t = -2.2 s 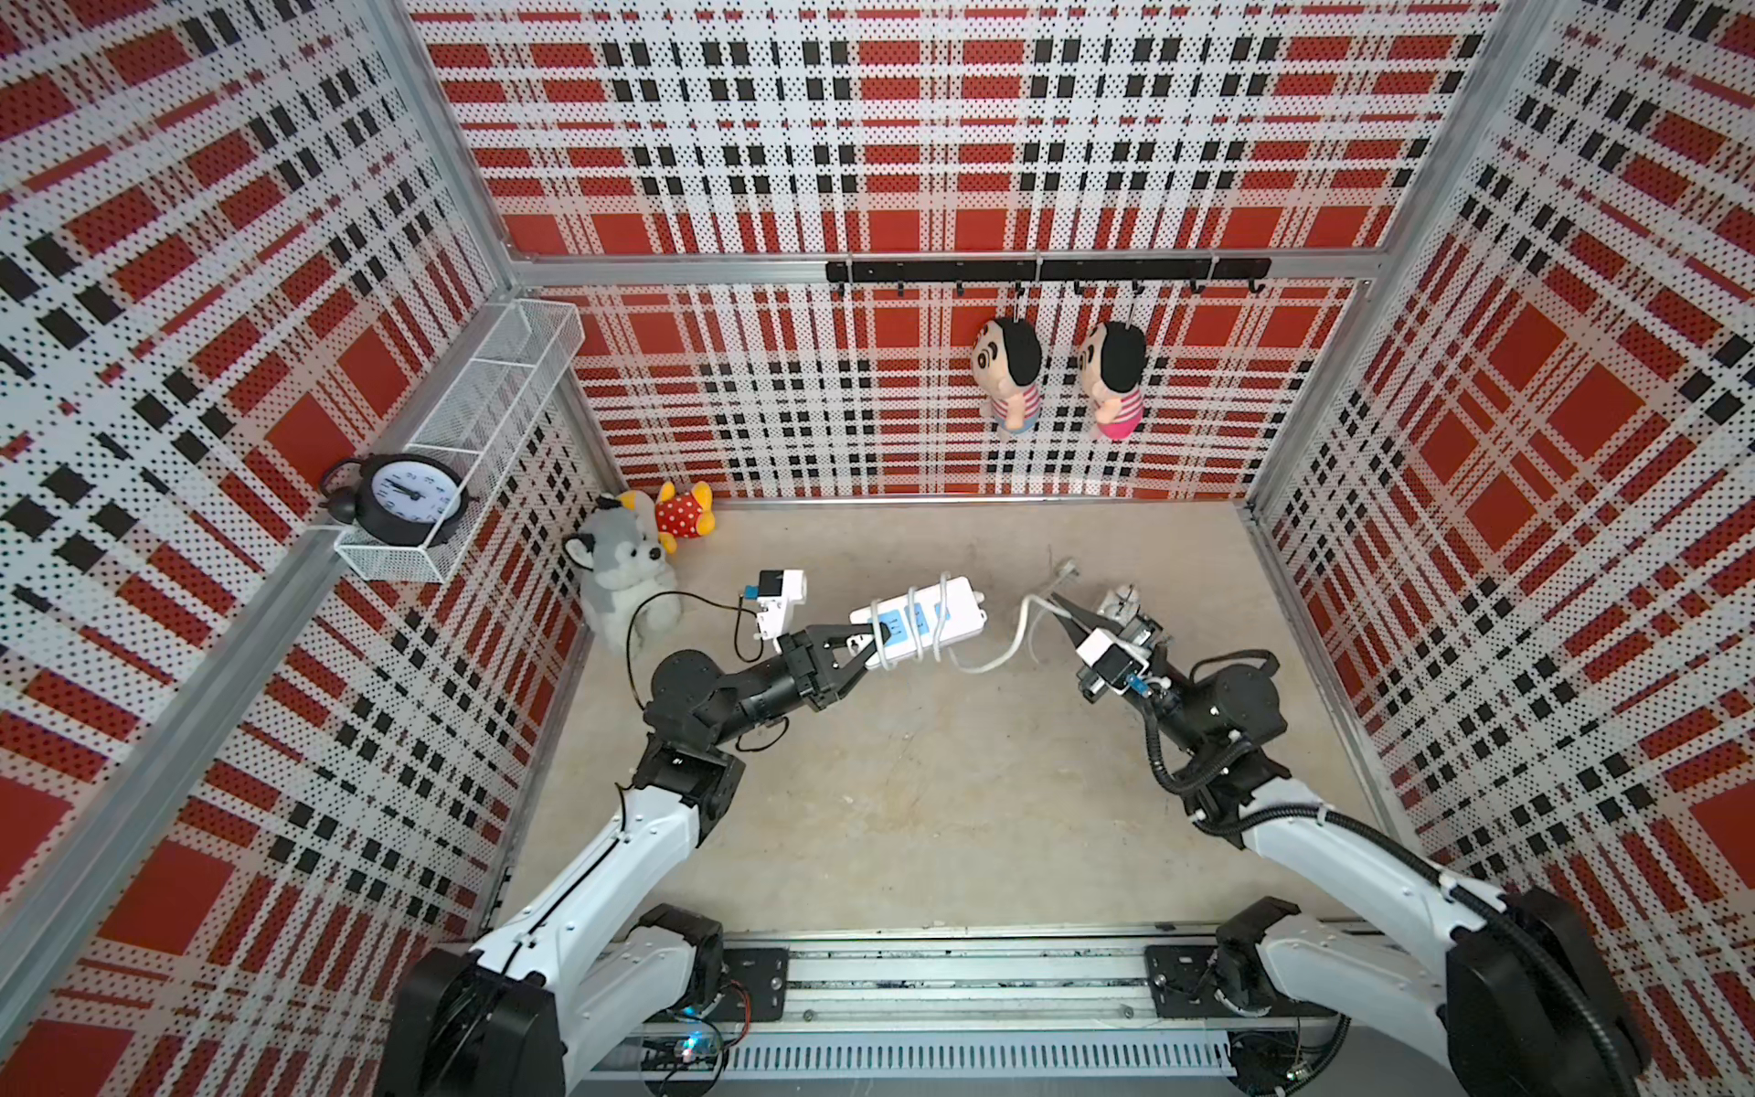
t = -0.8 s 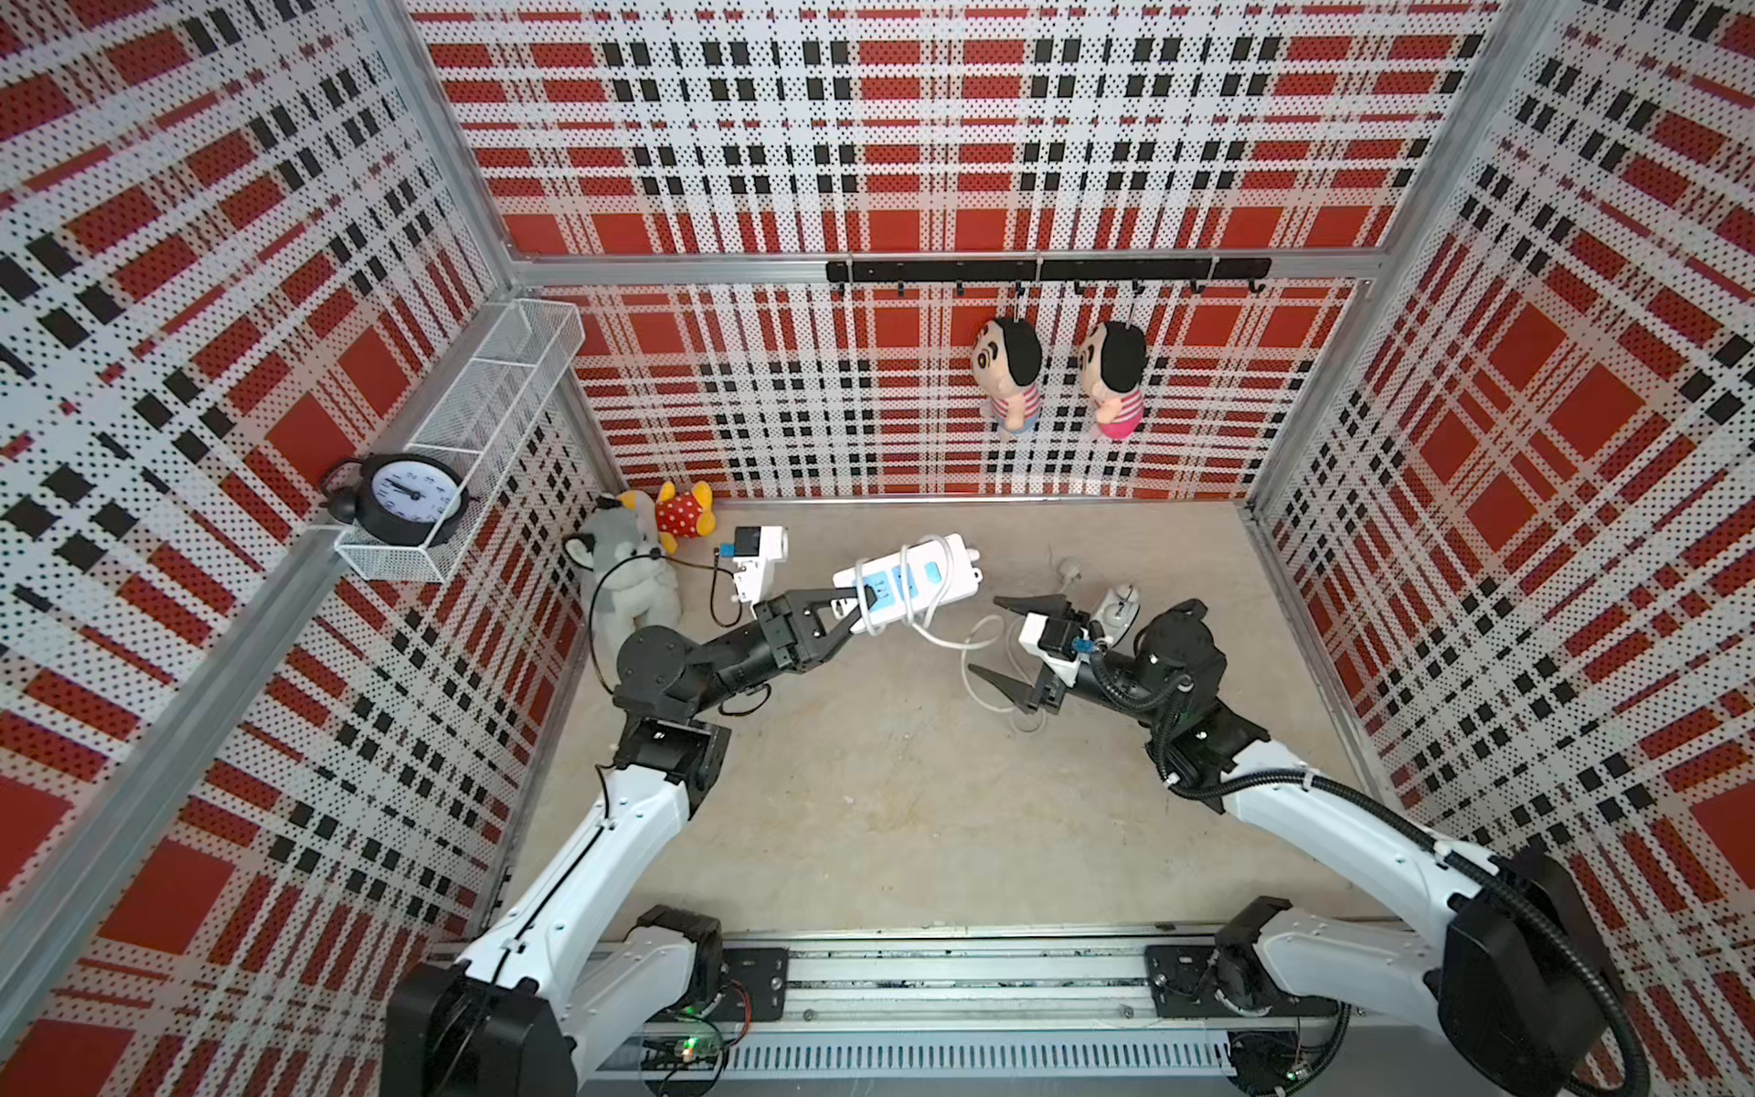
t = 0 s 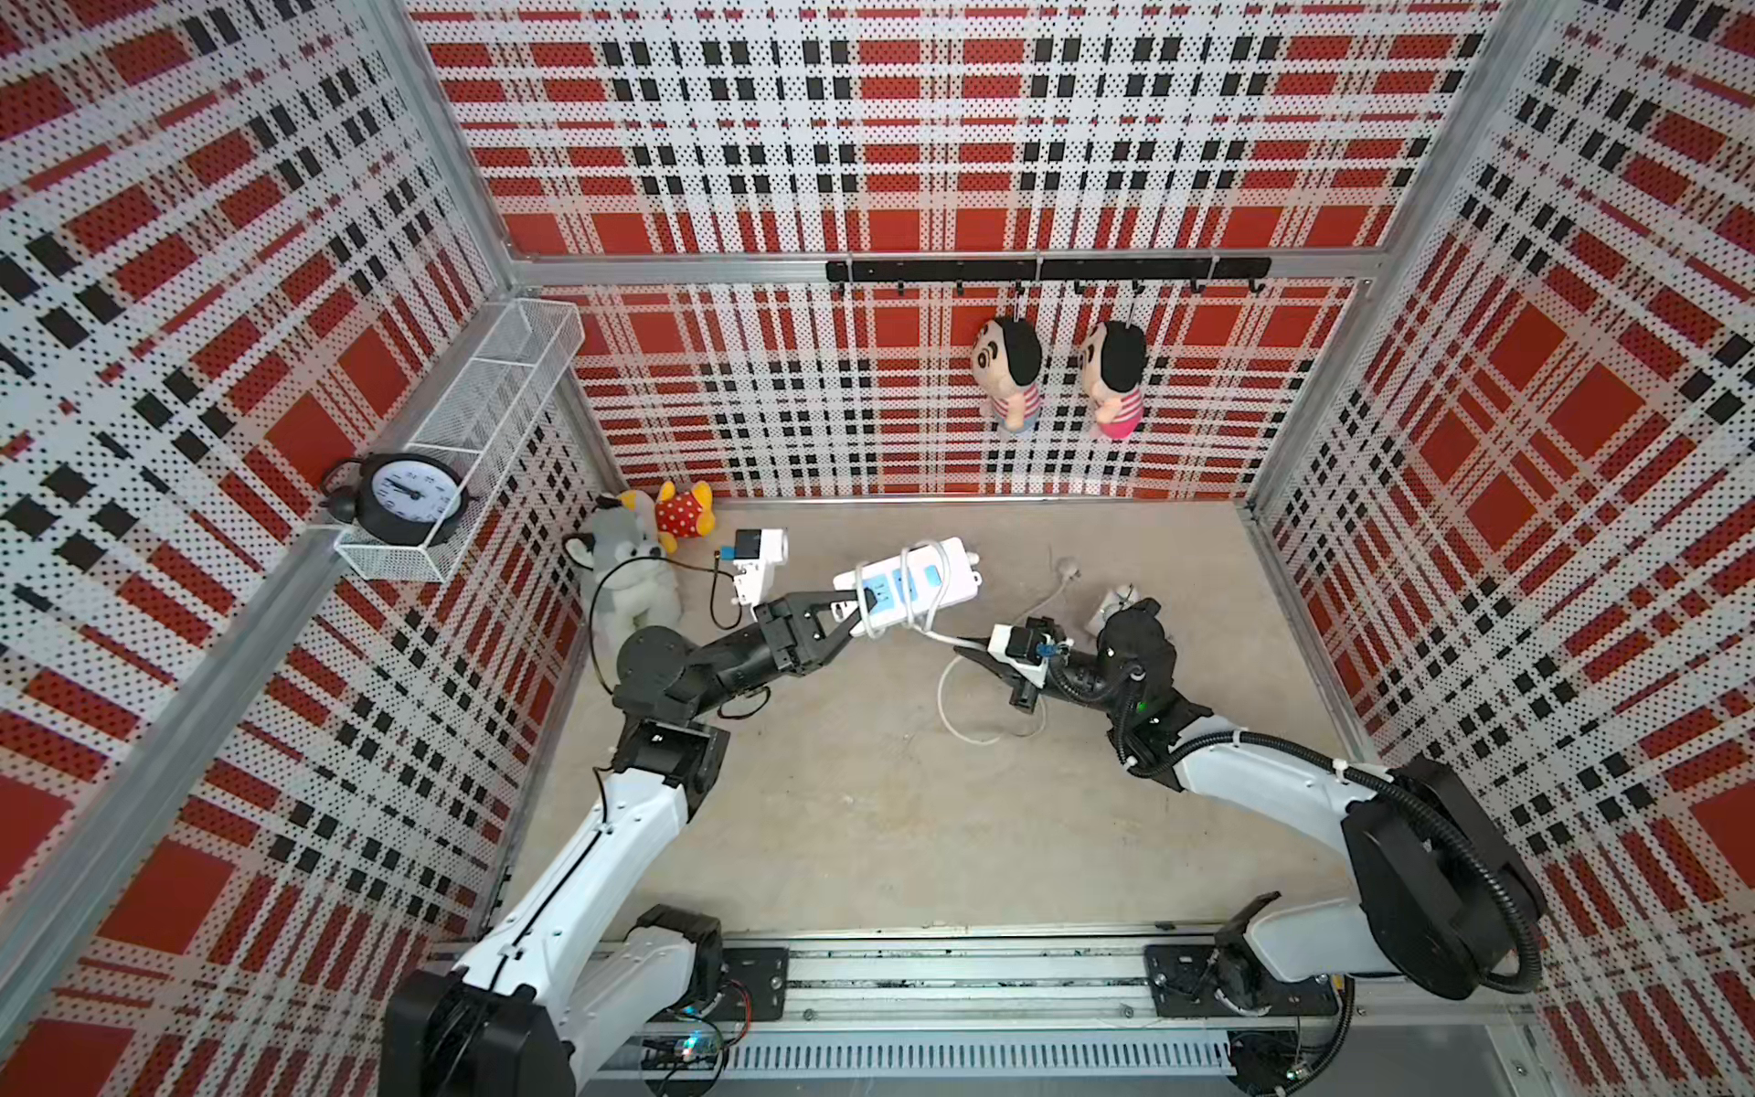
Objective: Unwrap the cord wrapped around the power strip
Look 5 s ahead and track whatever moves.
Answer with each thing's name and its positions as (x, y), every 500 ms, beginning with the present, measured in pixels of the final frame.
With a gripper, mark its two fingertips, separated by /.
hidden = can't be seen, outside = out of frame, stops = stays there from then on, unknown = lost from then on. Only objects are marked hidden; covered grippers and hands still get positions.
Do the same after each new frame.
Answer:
white power strip: (908, 584) (919, 628) (901, 616) (882, 564) (870, 534) (867, 541) (867, 551) (867, 557) (878, 569) (891, 579) (891, 586)
robot's left gripper: (876, 603)/(873, 598) (886, 644)/(883, 640) (884, 648)/(883, 641) (852, 576)/(850, 569) (836, 547)/(835, 542) (837, 563)/(835, 558) (836, 570)/(835, 565) (834, 577)/(832, 573) (849, 591)/(848, 586) (859, 599)/(857, 594) (860, 604)/(858, 600)
robot's right gripper: (956, 647)/(957, 643) (968, 527)/(971, 523) (1065, 519)/(1070, 515) (1032, 675)/(1035, 671) (1017, 708)/(1066, 649) (1014, 696)/(1062, 700) (1024, 674)/(1027, 675) (1042, 600)/(1073, 605) (1007, 642)/(1050, 607) (909, 680)/(927, 630) (887, 638)/(898, 613)

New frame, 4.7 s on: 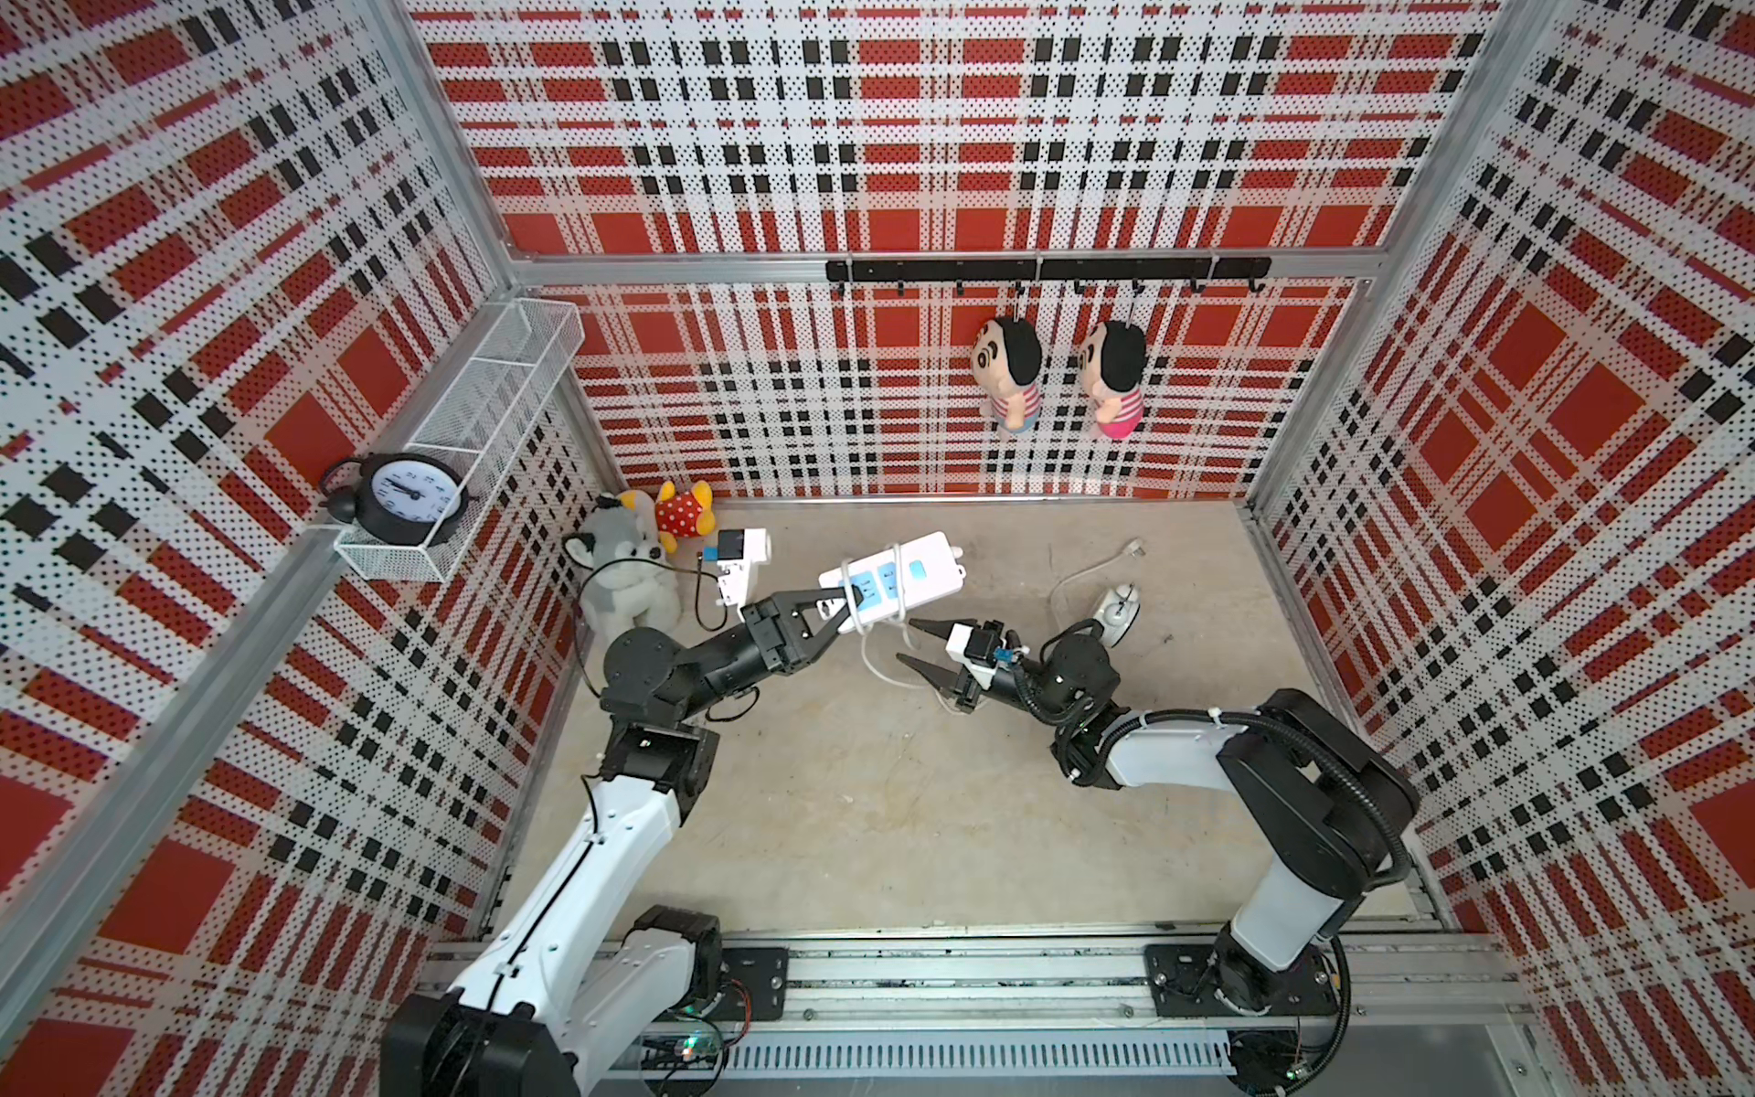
white power strip: (894, 581) (889, 588) (886, 596) (885, 584) (880, 559) (882, 568) (888, 578) (909, 594) (934, 612) (945, 617) (948, 627)
white power cord: (946, 628) (955, 626) (967, 612) (985, 647) stops
robot's left gripper: (861, 600)/(860, 595) (860, 612)/(858, 608) (852, 616)/(851, 611) (851, 598)/(850, 591) (848, 580)/(846, 575) (851, 587)/(849, 583) (855, 597)/(853, 595) (865, 602)/(861, 600) (903, 626)/(900, 624) (923, 634)/(919, 633) (917, 640)/(912, 639)
robot's right gripper: (897, 657)/(909, 625) (903, 592)/(904, 590) (992, 534)/(995, 530) (985, 664)/(987, 660) (959, 702)/(975, 671) (949, 691)/(975, 630) (878, 679)/(898, 628) (855, 682)/(872, 632) (908, 685)/(929, 632) (859, 663)/(875, 608) (858, 606)/(859, 602)

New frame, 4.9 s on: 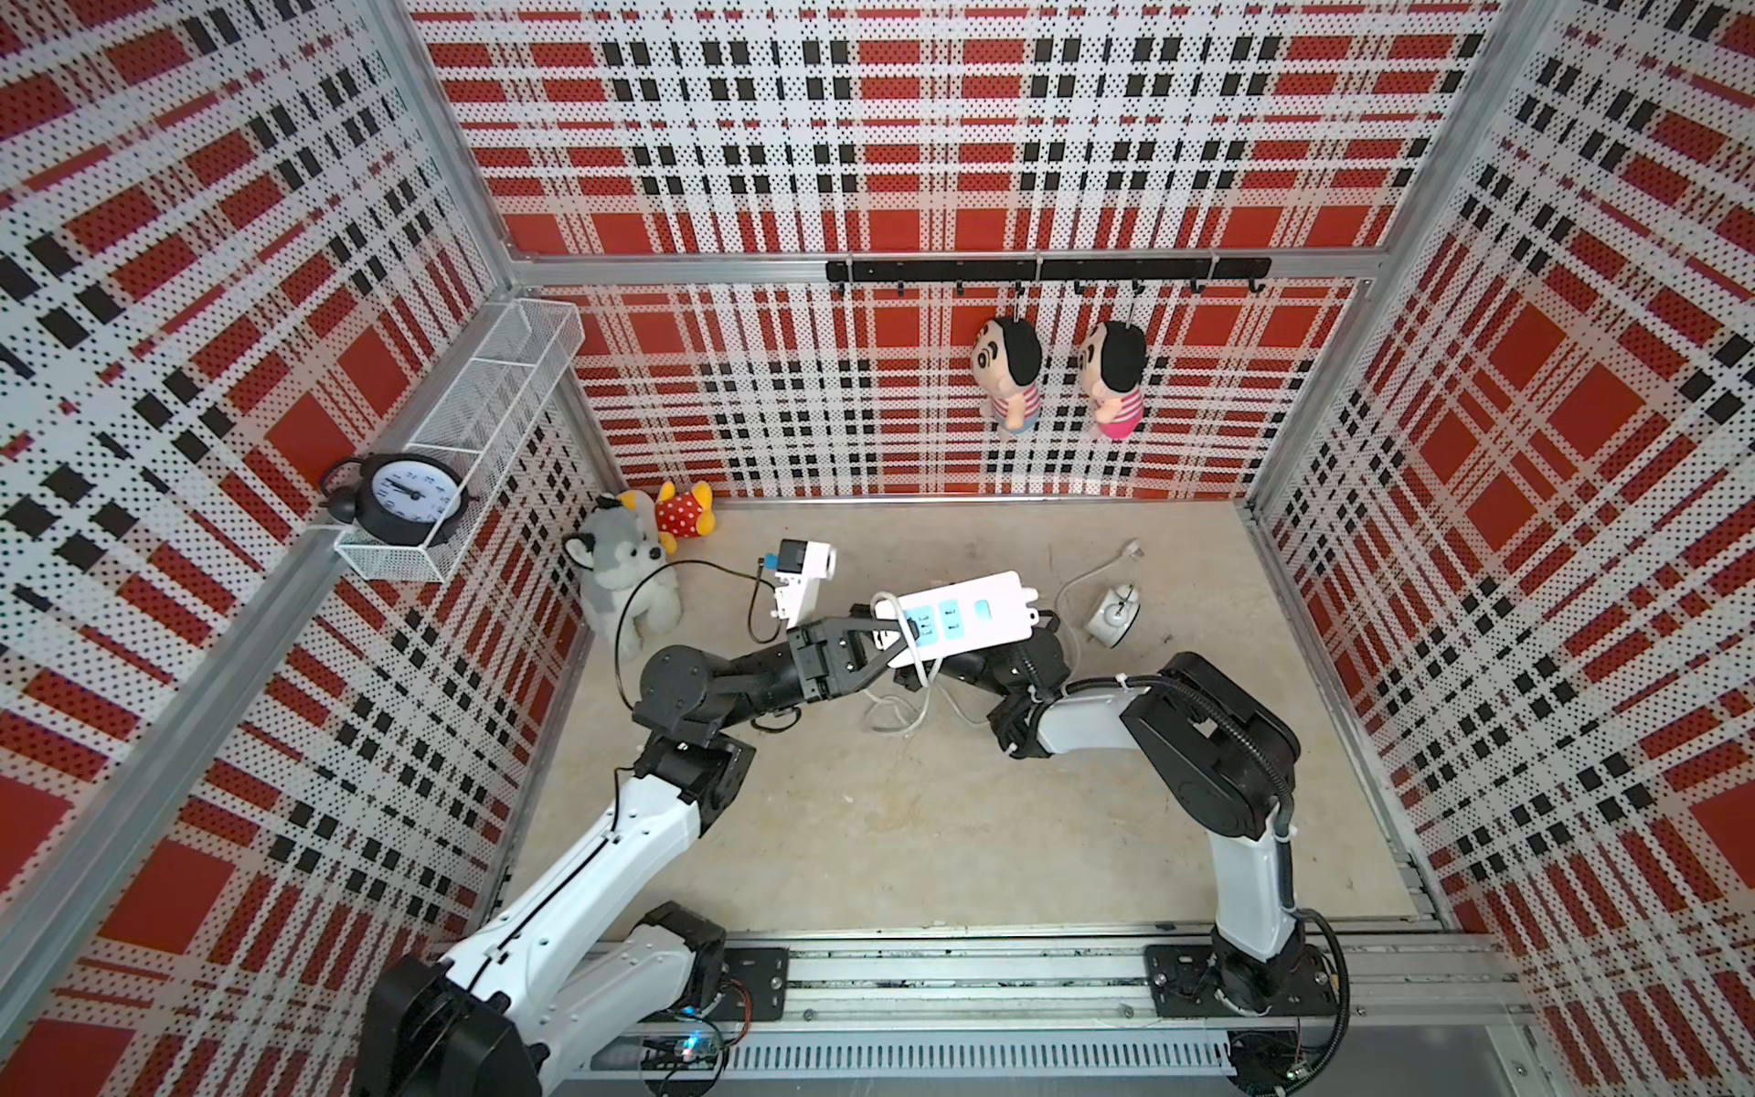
white power strip: (954, 620) (921, 658) (886, 606) (866, 554) (865, 583) (870, 616) (863, 553) (877, 567) (887, 586) (879, 621) (858, 637)
white power cord: (982, 664) (993, 631) (995, 666) (1005, 686) (1006, 687) (1007, 689) (1010, 678) (1017, 679) stops
robot's left gripper: (921, 632)/(916, 631) (887, 672)/(885, 670) (854, 627)/(852, 619) (832, 556)/(826, 552) (837, 611)/(834, 609) (841, 645)/(840, 640) (829, 562)/(828, 556) (832, 564)/(831, 561) (857, 599)/(856, 598) (847, 633)/(847, 630) (826, 643)/(836, 638)
robot's right gripper: (853, 612)/(854, 609) (915, 527)/(918, 523) (977, 581)/(980, 576) (969, 680)/(970, 676) (979, 712)/(1006, 636) (939, 714)/(954, 635) (976, 751)/(1006, 684) (959, 674)/(993, 606) (915, 635)/(939, 590) (947, 572)/(949, 569) (988, 665)/(1004, 631)

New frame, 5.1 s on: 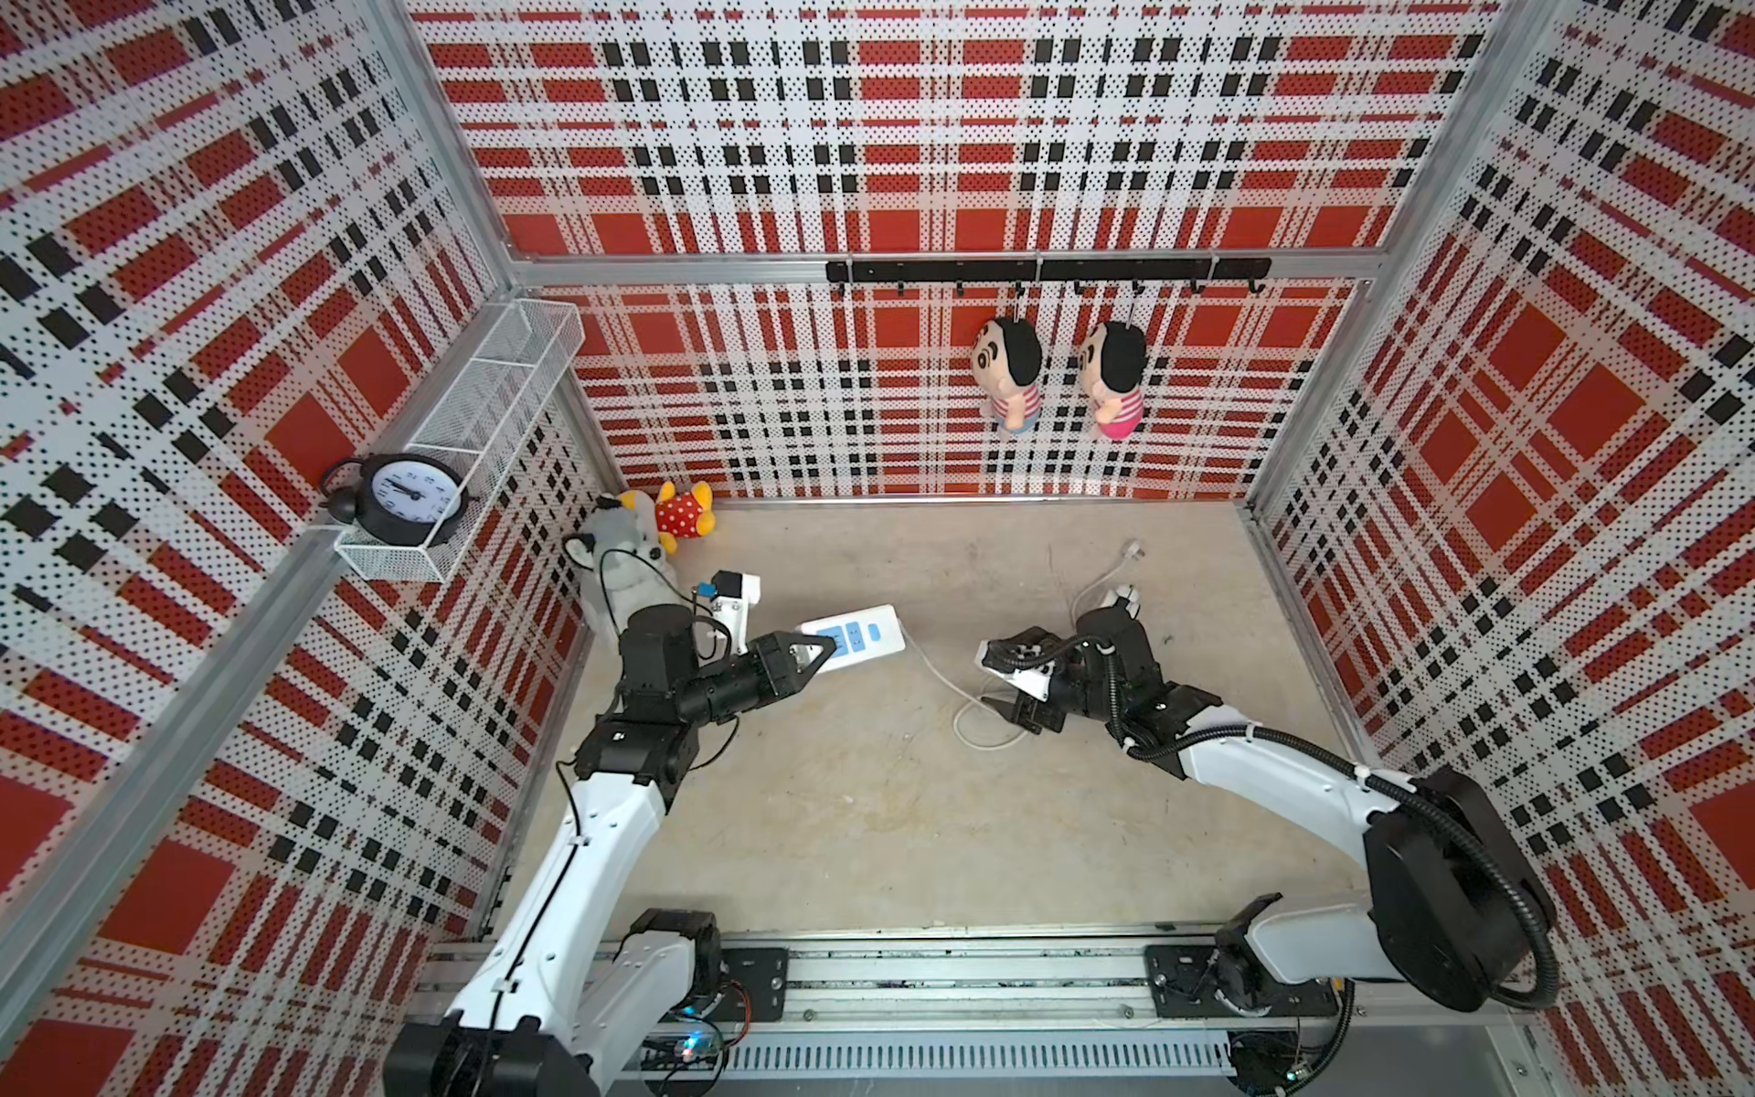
white power strip: (853, 639) (864, 653) (877, 661) (885, 669) (846, 669) (778, 685) (770, 713) stops
robot's left gripper: (821, 650)/(833, 644) (836, 662)/(850, 658) (846, 669)/(859, 666) (855, 673)/(869, 672) (757, 626)/(808, 606) (649, 629)/(700, 581) (664, 664)/(712, 614) (653, 664)/(705, 613) (736, 629)/(797, 604) (889, 672)/(954, 670) (898, 707)/(952, 695)
robot's right gripper: (984, 698)/(1001, 645) (903, 738)/(906, 654) (898, 708)/(906, 625) (894, 689)/(894, 639) (866, 669)/(875, 623) (776, 721)/(799, 687) (772, 743)/(795, 711) (759, 761)/(795, 710) (887, 637)/(937, 605) (1049, 632)/(1089, 635) (1062, 636)/(1090, 641)

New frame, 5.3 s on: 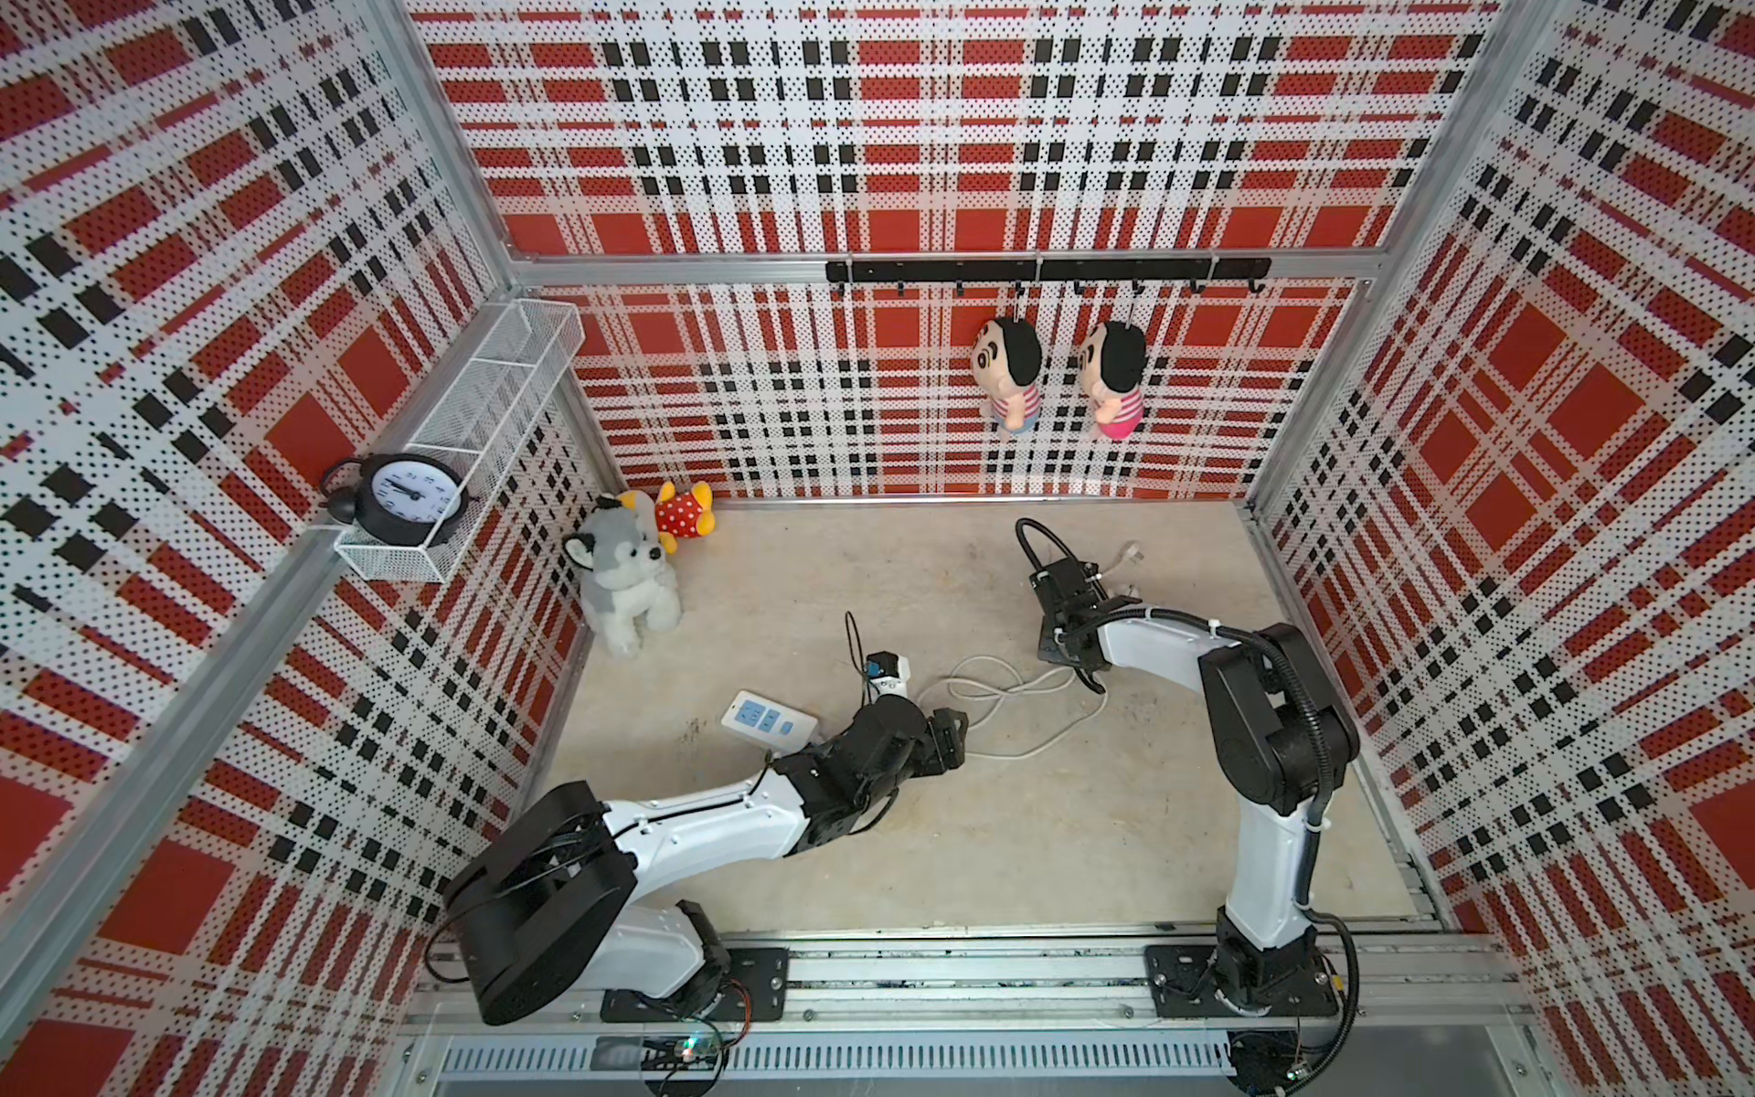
white power cord: (998, 697) (1008, 670) (1037, 655) (1054, 648) (1056, 643) (1056, 638) (1037, 625) (1026, 651) (1024, 666) (1021, 665) (1027, 652)
robot's left gripper: (917, 726)/(965, 719) (886, 758)/(919, 746) (885, 754)/(912, 743) (983, 694)/(1040, 726) (1028, 668)/(1069, 703) (1045, 689)/(1047, 691) (954, 614)/(958, 616) (959, 619)/(963, 621) (967, 629)/(971, 631) (966, 632)/(971, 634) (916, 603)/(921, 605)
robot's right gripper: (1066, 644)/(1081, 646) (1068, 608)/(1072, 610) (1133, 531)/(1138, 532) (1134, 520)/(1139, 521) (1130, 520)/(1135, 521) (1157, 518)/(1162, 519) (1309, 606)/(1315, 609) (1173, 704)/(1179, 705) (1094, 603)/(1146, 601) (1009, 620)/(1040, 609) (1050, 623)/(1054, 622)

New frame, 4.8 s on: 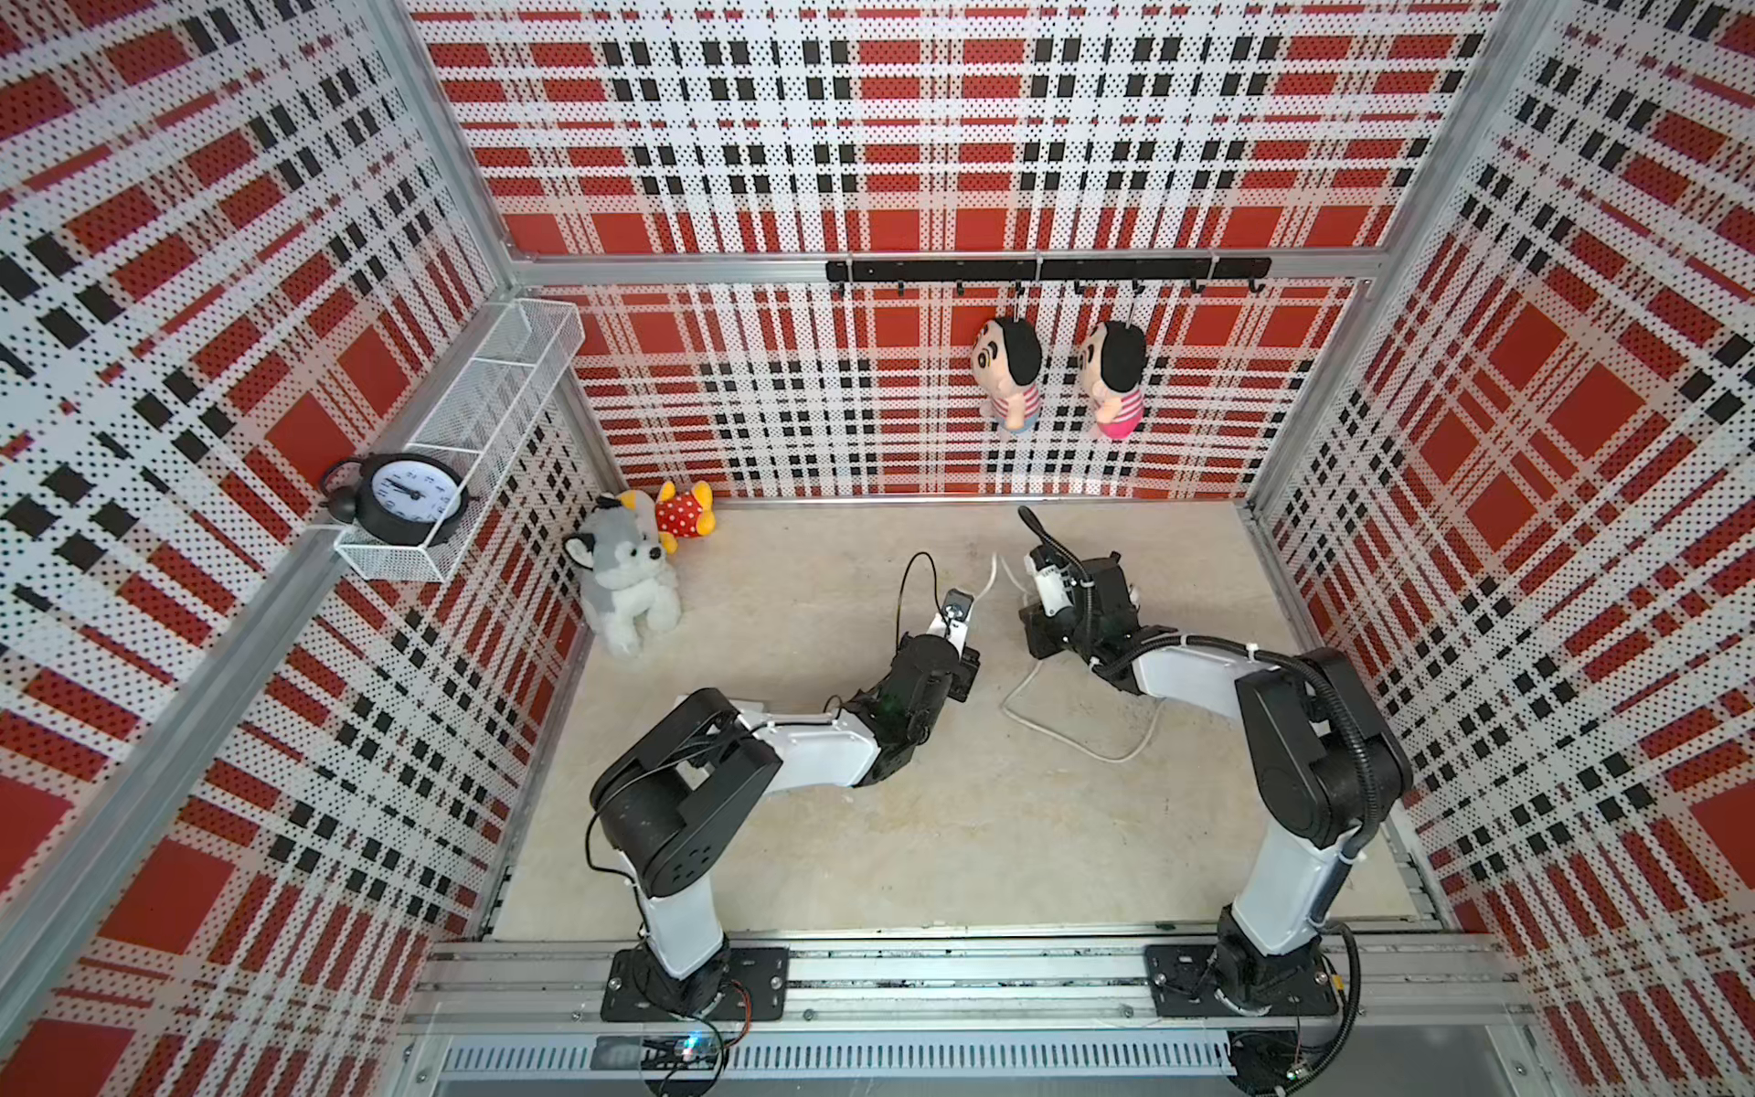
white power cord: (1020, 664) (1039, 624) (1044, 596) (1036, 585) (1023, 582) (1015, 590) stops
small white mouse-shaped object: hidden (1113, 614) (1113, 614) (1105, 609) (1080, 595) stops
robot's left gripper: (953, 624)/(957, 626) (899, 600)/(903, 600) (853, 595)/(857, 594) (864, 606)/(869, 606) (885, 627)/(889, 628) (876, 630)/(904, 636) (877, 610)/(939, 625) (697, 640)/(768, 614) (634, 674)/(703, 636) (650, 669)/(721, 642) (653, 660)/(724, 635)
robot's right gripper: (1023, 613)/(1026, 612) (1119, 592)/(1123, 591) (1211, 609)/(1216, 609) (1162, 541)/(1166, 542) (1122, 557)/(1145, 560) (1139, 545)/(1190, 554) (1166, 623)/(1221, 637) (1177, 671)/(1233, 684) (1166, 642)/(1219, 649) (1156, 641)/(1211, 644) (1147, 650)/(1205, 650)

